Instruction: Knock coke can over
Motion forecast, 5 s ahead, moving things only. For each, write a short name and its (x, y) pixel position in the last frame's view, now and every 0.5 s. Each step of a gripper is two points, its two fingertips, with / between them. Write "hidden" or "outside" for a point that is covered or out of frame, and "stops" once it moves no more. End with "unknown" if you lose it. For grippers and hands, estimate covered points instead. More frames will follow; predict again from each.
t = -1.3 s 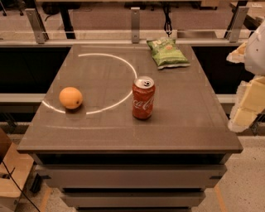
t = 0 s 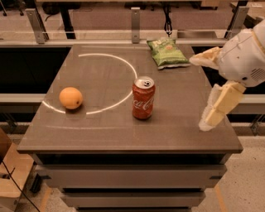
red coke can: (143, 98) (143, 98) (143, 98) (143, 98) (143, 98) (142, 98) (139, 99) (147, 93) (158, 84) (163, 85) (164, 92)
robot gripper: (203, 127)/(190, 60) (198, 126)/(185, 59) (192, 125)/(183, 60) (169, 124)/(164, 67) (151, 123)/(149, 72) (137, 119)/(136, 76) (127, 108)/(128, 80) (134, 99)/(134, 75) (145, 89)/(145, 70) (151, 94)/(149, 73) (153, 103)/(149, 80)

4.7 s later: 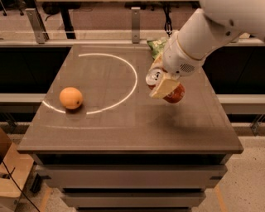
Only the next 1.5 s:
red coke can: (165, 86) (164, 95) (161, 101) (158, 105)
robot gripper: (153, 96)/(150, 75) (153, 107)/(148, 83) (153, 116)/(145, 86) (152, 124)/(142, 86)

